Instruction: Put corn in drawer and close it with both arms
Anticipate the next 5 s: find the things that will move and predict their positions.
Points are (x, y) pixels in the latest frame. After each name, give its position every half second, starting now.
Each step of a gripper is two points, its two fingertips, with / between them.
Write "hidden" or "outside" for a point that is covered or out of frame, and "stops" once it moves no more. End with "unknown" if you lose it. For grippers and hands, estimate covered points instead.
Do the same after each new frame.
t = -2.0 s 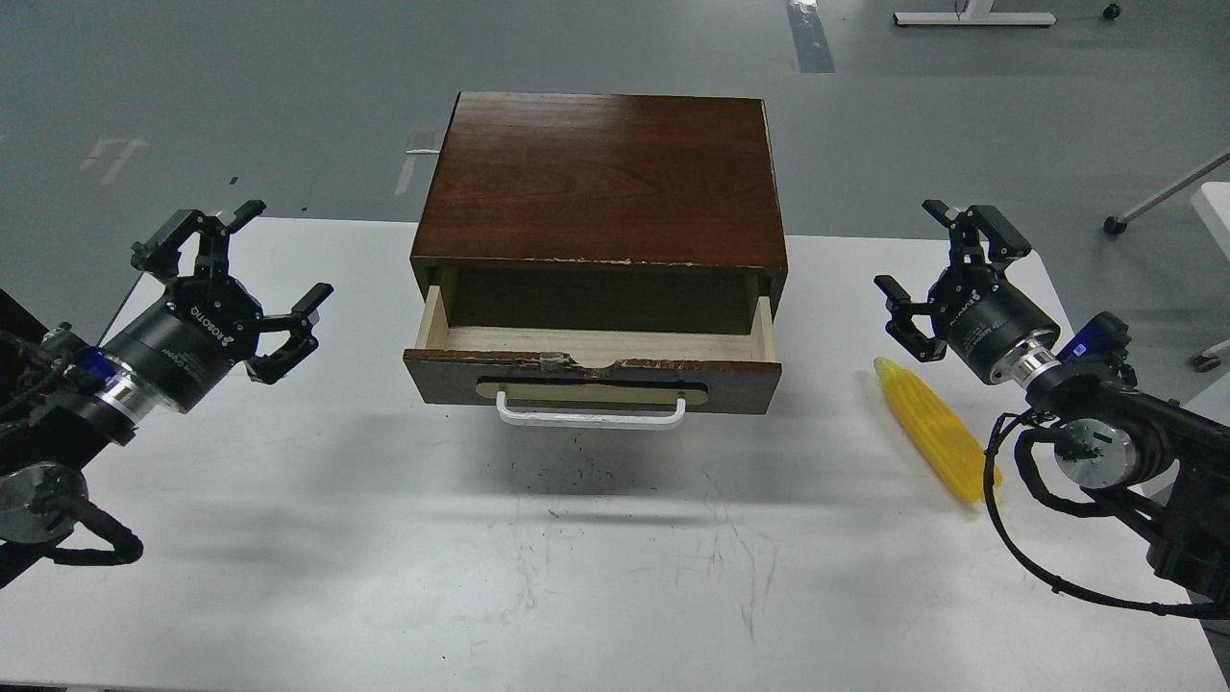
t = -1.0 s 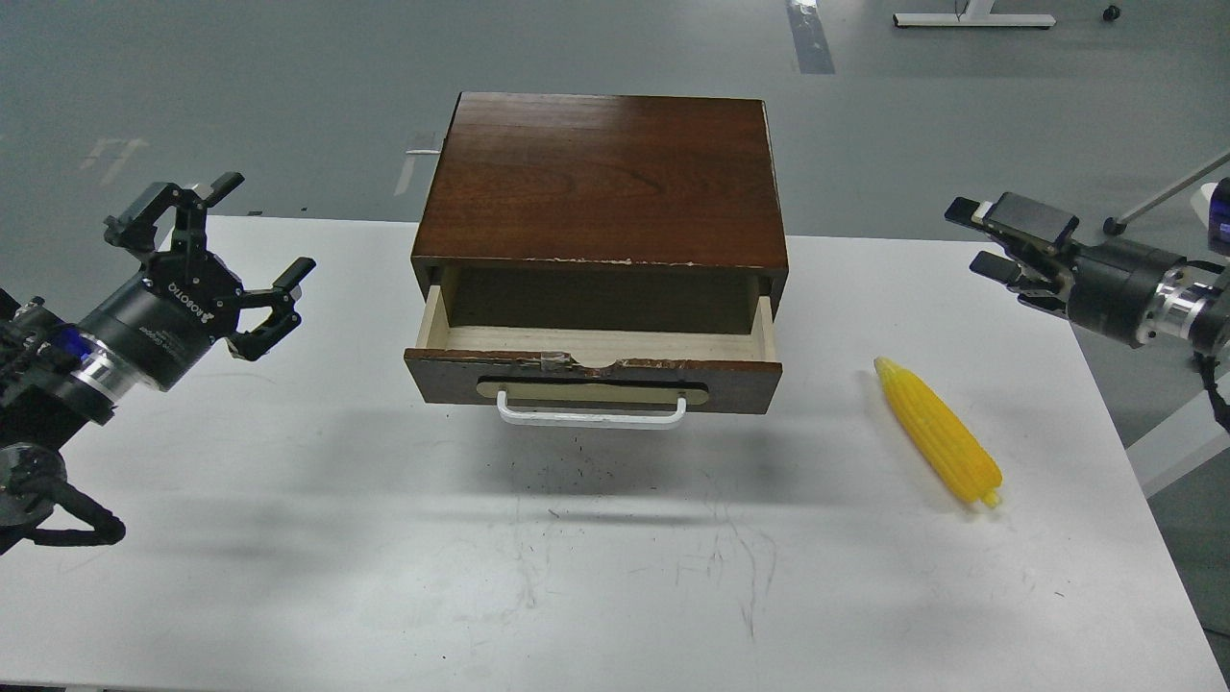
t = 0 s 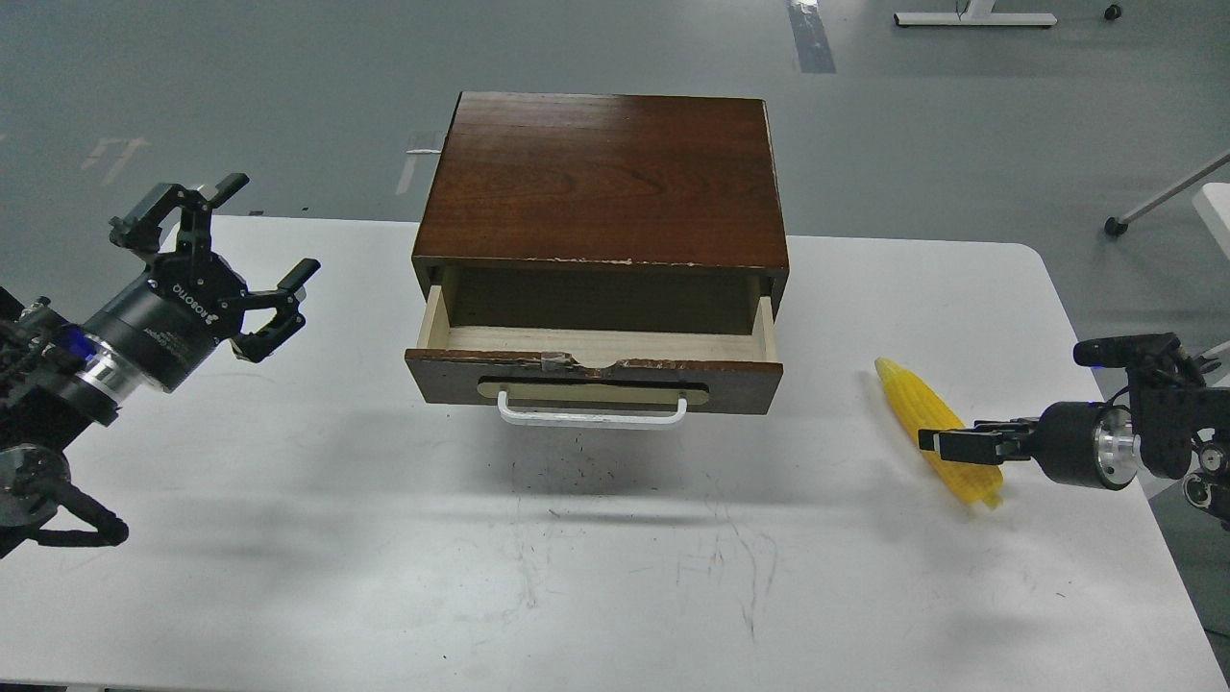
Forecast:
yellow corn cob: (940, 432) (940, 359) (808, 166) (640, 274) (598, 307) (623, 328) stops
robot's left gripper: (238, 177)/(308, 255) (239, 176)/(308, 254) (240, 172)/(309, 251) (230, 170)/(300, 249) (227, 170)/(297, 248) (225, 168)/(295, 247) (217, 164)/(288, 244) (250, 184)/(306, 263) (318, 165)/(337, 211) (424, 202)/(424, 202) (535, 470)/(535, 470)
robot's right gripper: (933, 437)/(963, 434) (949, 390)/(949, 390) (840, 171)/(840, 171) (667, 281)/(668, 281) (629, 319)/(635, 305) (623, 338)/(645, 285) (618, 224)/(668, 174) (868, 95)/(883, 155) (969, 267)/(955, 334) (976, 285)/(963, 351) (974, 293)/(962, 358)

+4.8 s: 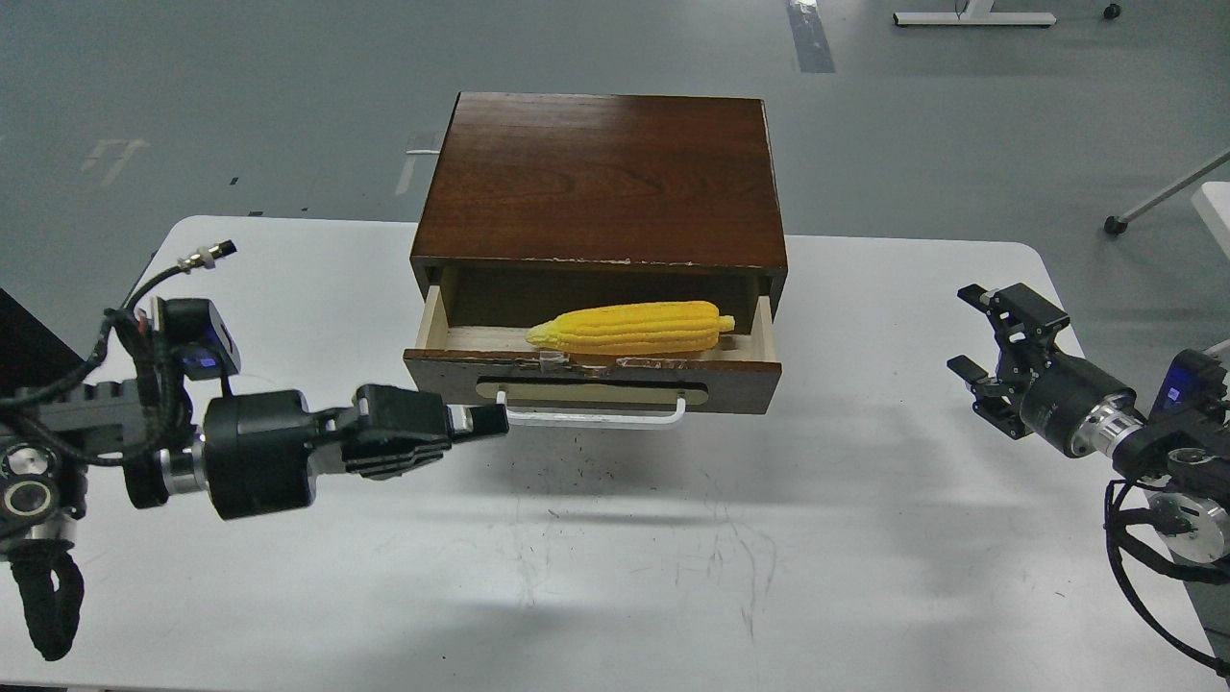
yellow corn cob: (632, 329) (632, 329) (632, 329) (631, 325) (630, 321) (628, 316) (630, 291) hidden hidden hidden hidden
wooden drawer with white handle: (594, 354) (594, 354) (594, 354) (594, 350) (594, 346) (594, 341) (596, 314) (597, 299) (598, 287) stops
robot's left gripper: (504, 413)/(504, 413) (586, 456)/(586, 456) (579, 443)/(579, 443) (579, 438)/(579, 438) (583, 431)/(583, 431) (578, 413)/(578, 413) (569, 372)/(569, 372) (557, 351)/(557, 351) (561, 329)/(561, 329) (558, 365)/(557, 366) (379, 142)/(417, 224)
robot's right gripper: (973, 293)/(961, 358) (974, 295)/(962, 360) (971, 299)/(959, 365) (975, 299)/(963, 364) (975, 299)/(963, 364) (976, 306)/(965, 371) (978, 315)/(967, 380) (978, 320)/(967, 385) (979, 325)/(968, 389) (982, 327)/(971, 391) (998, 282)/(978, 348)

